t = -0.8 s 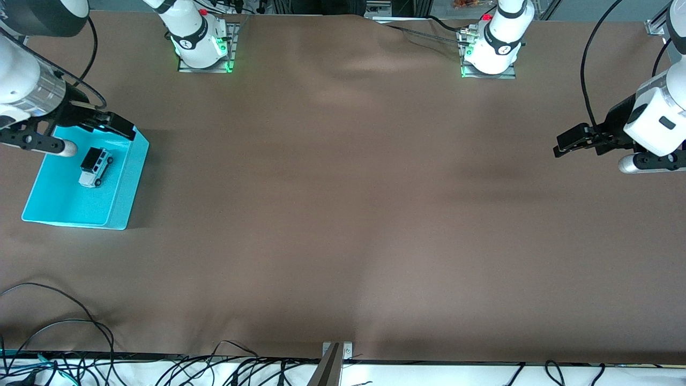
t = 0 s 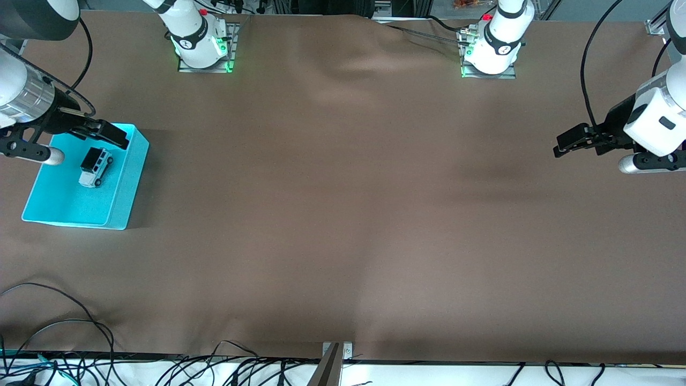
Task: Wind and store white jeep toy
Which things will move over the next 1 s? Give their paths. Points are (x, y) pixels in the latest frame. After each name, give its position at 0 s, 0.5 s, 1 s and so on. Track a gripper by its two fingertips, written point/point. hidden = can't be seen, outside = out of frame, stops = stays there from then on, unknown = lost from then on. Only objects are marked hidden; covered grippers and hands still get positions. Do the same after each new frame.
robot's right gripper: (86, 136)/(124, 144) (79, 136)/(117, 145) (73, 136)/(110, 145)

